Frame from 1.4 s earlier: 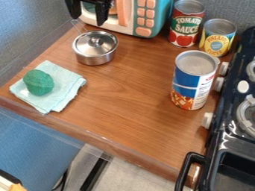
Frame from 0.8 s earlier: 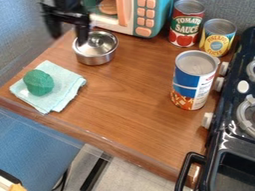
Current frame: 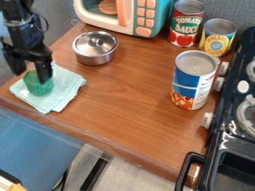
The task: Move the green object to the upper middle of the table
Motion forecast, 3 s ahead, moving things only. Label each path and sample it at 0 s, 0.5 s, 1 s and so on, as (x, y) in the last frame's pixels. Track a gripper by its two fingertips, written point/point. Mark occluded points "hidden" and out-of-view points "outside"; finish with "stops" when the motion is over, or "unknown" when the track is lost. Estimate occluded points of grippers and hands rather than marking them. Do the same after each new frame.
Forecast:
green round toy: (39, 83) (40, 83) (44, 70) (66, 48) (96, 47) (125, 53) (143, 57)
black robot gripper: (19, 75)/(44, 83) (21, 79)/(46, 86) (25, 67)/(48, 73) (46, 44)/(69, 50) (77, 43)/(99, 50) (108, 48)/(129, 57) (127, 51)/(147, 61)

